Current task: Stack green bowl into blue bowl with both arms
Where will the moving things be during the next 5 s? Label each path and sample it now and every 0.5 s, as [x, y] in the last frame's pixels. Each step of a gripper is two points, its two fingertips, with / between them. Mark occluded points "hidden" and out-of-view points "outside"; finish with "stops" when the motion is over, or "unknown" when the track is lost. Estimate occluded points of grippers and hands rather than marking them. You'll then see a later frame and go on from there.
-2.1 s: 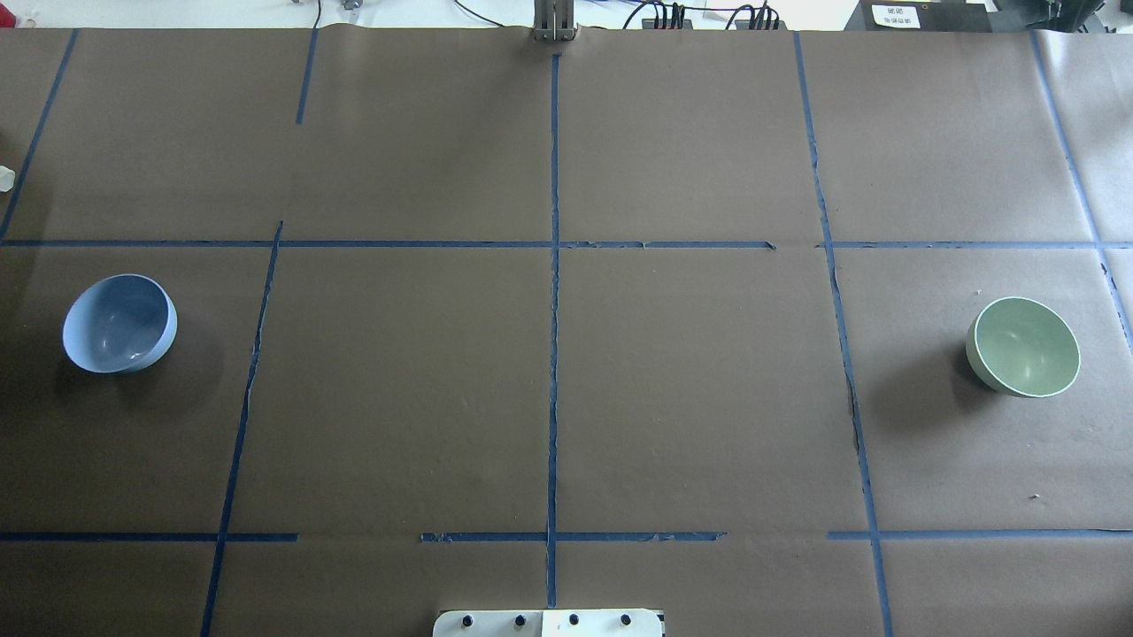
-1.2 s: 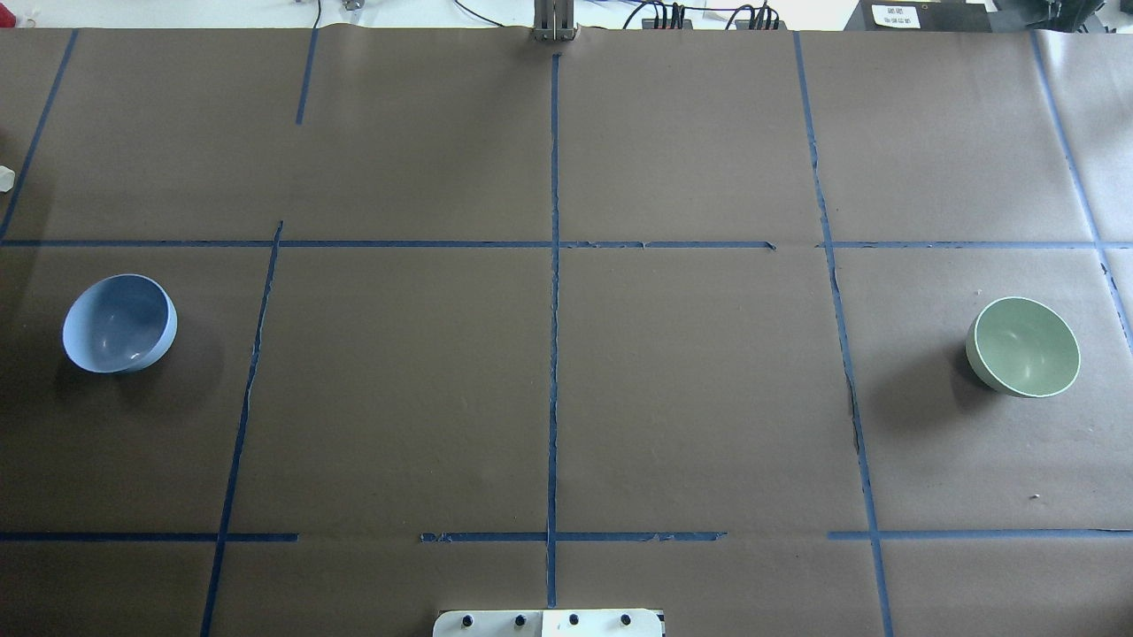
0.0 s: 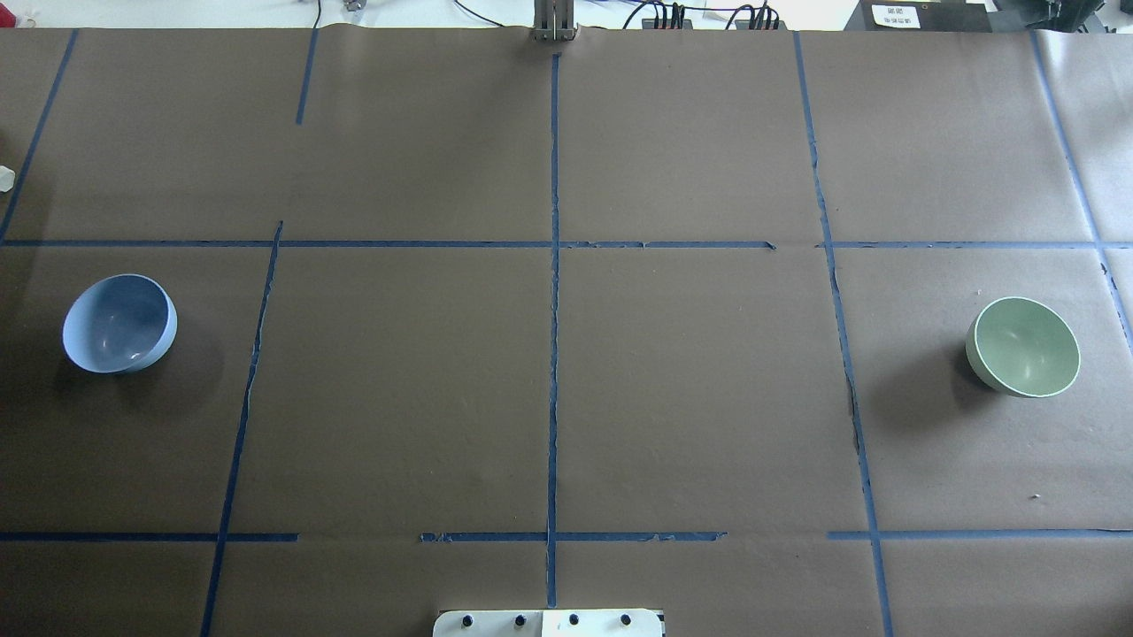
blue bowl: [120, 324] [120, 324] [120, 324] [120, 324] [127, 329] [152, 330] [248, 294] [485, 279] [535, 306] [544, 331] [545, 334]
robot's left gripper: outside outside outside/[48, 313] [38, 335]/[98, 324] [79, 345]/[108, 340] [115, 347]/[119, 346] [244, 284]/[248, 282] [463, 315]/[467, 313] [511, 354]/[515, 352] [484, 351]/[526, 332] [421, 305]/[480, 272]

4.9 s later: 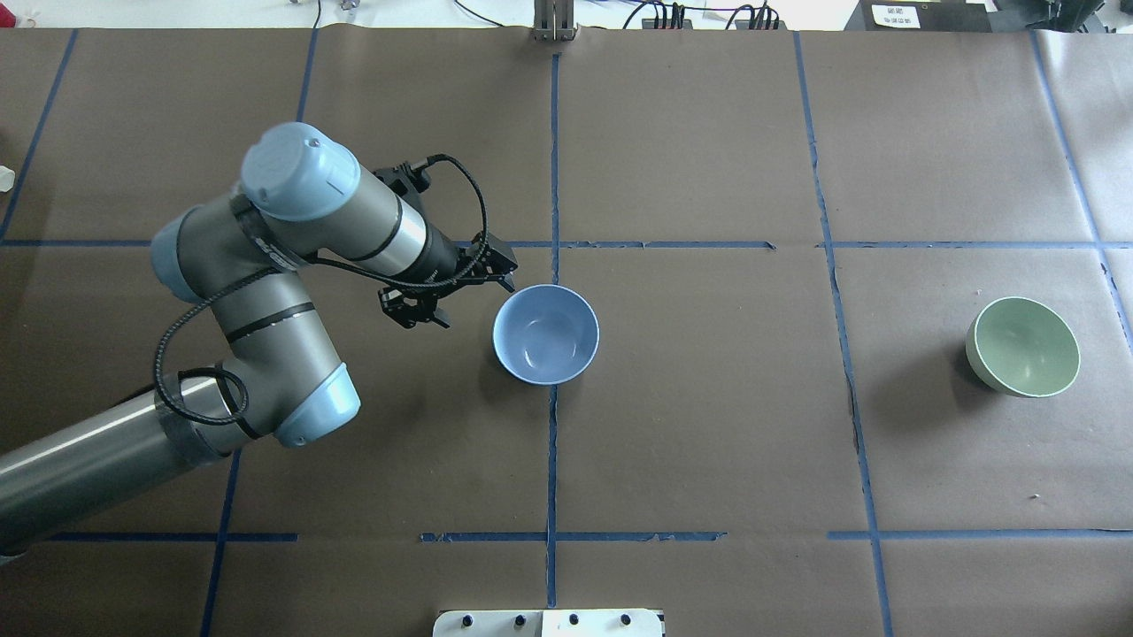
green bowl: [1023, 347] [1023, 347] [1023, 347] [1023, 347] [1023, 347] [1020, 339] [995, 301] [777, 205] [647, 225] [565, 311] [550, 327]
robot's left gripper: [445, 318]/[504, 286] [339, 280]/[405, 252] [240, 277]/[316, 258] [223, 280]/[299, 262] [217, 281]/[293, 266] [209, 284]/[285, 268] [186, 278]/[263, 263] [177, 276]/[254, 261] [153, 273]/[231, 261] stops
robot's right gripper: outside outside [1080, 342]/outside [1034, 351]/[1091, 360] [1030, 357]/[1076, 364] [1040, 356]/[1042, 356] [992, 291]/[994, 292] [788, 215]/[790, 217] [618, 282]/[621, 282] [590, 321]/[592, 322] [574, 318]/[593, 323]

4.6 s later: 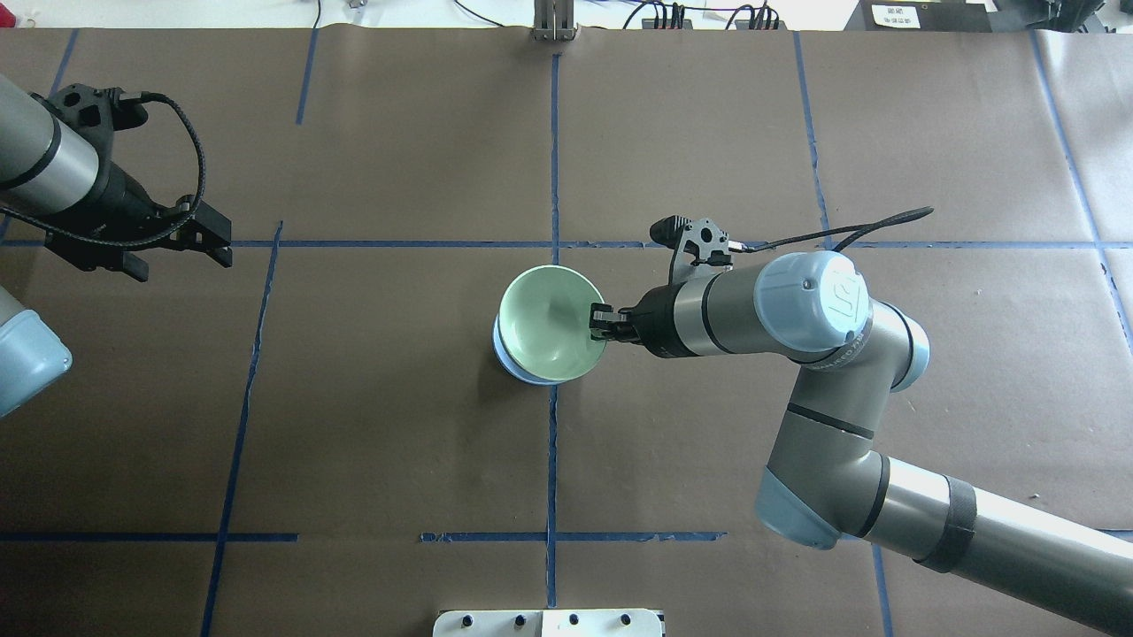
robot's left gripper: [151, 272]/[228, 260] [150, 272]/[227, 260] [148, 275]/[225, 262] [131, 257]/[209, 245] [88, 237]/[170, 227] outside/[63, 219] outside outside outside outside outside
robot's right gripper: [588, 323]/[591, 324] [572, 316]/[596, 322] [583, 287]/[642, 304] [705, 218]/[769, 230] [910, 207]/[975, 201] [1104, 260]/outside [1131, 271]/outside outside outside outside outside

